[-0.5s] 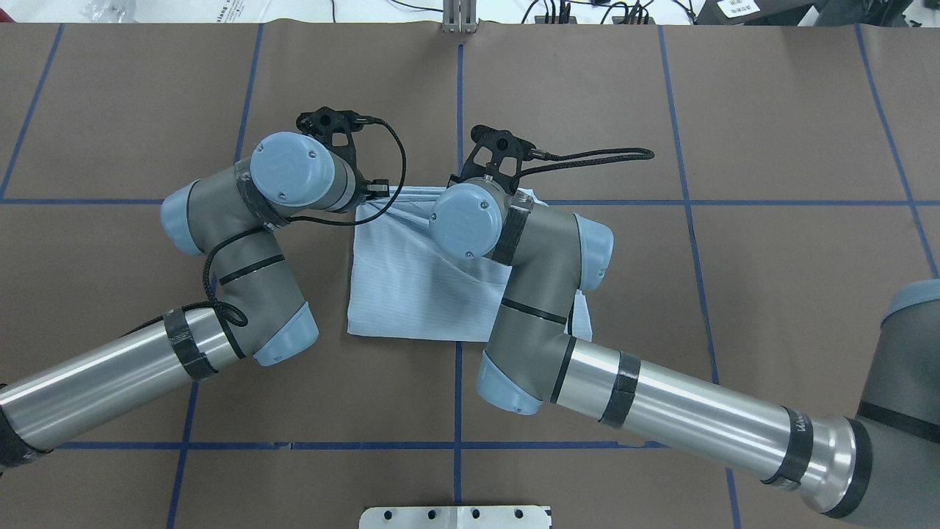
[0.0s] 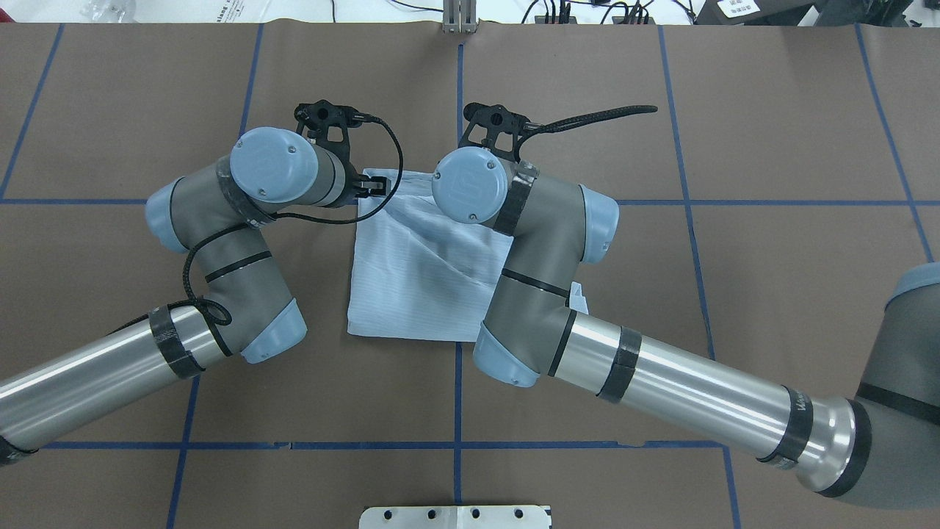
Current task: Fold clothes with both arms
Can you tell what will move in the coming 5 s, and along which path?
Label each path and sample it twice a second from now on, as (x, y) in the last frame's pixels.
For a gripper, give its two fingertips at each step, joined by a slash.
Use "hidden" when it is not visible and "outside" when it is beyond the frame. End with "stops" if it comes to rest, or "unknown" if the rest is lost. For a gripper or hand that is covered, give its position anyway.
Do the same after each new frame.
robot's left gripper: (340, 187)/(378, 190) (321, 182)/(372, 188) (307, 171)/(359, 179) (236, 141)/(288, 160) (74, 109)/(125, 140) outside outside outside outside outside outside
robot's right gripper: (472, 179)/(501, 186) (453, 171)/(505, 185) (469, 155)/(523, 165) (554, 144)/(613, 147) (692, 130)/(754, 125) (875, 143)/(937, 131) outside outside outside stops

